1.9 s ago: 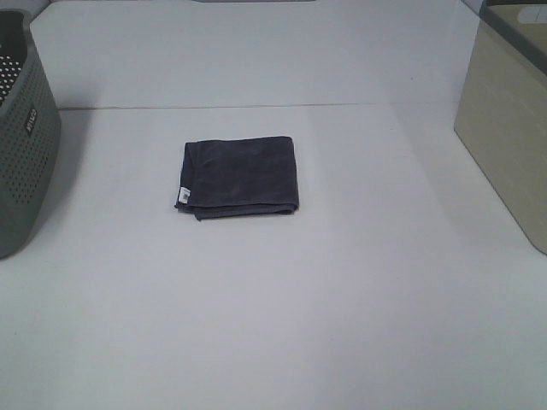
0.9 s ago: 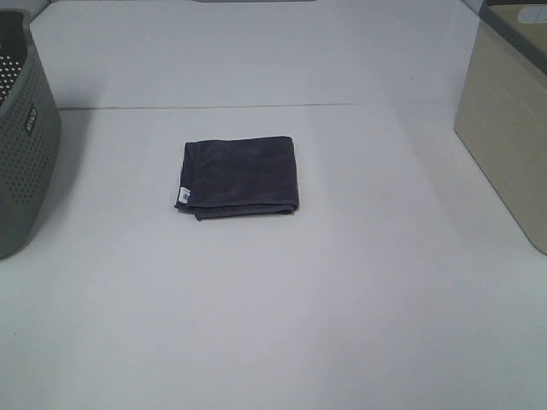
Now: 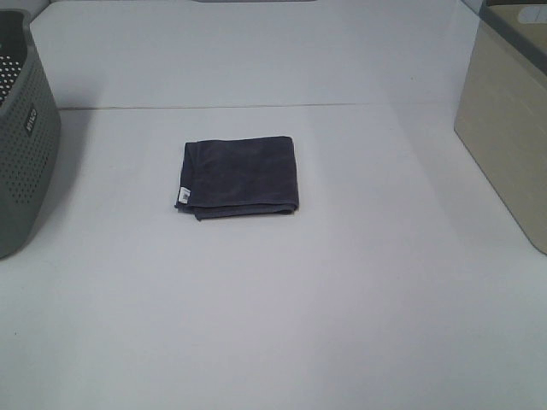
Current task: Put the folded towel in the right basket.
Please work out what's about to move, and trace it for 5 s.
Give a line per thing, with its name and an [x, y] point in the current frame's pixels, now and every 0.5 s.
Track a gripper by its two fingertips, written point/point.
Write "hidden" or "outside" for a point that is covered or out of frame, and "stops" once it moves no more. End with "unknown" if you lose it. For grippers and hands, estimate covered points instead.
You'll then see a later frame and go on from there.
dark folded towel: [239, 177] [239, 177] [239, 177] [239, 177] [239, 177] [239, 177] [239, 177] [239, 177] [239, 177] [186, 181] [232, 134]
black robot gripper: outside outside outside outside outside outside [291, 84]/[347, 111] [272, 138]/[320, 163] [268, 149]/[313, 173] [224, 177]/[240, 182] [255, 111]/[266, 115]

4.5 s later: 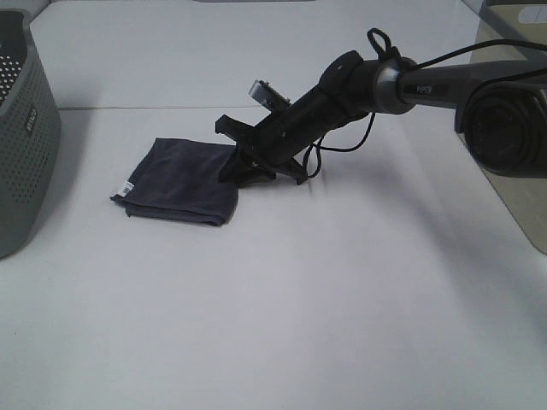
dark folded towel: [182, 181] [236, 130] [290, 79] hidden hidden hidden hidden hidden hidden hidden hidden
black robot gripper: [221, 179]/[235, 183] [258, 106]/[269, 110] [294, 33]/[302, 38] outside outside outside outside outside outside outside outside

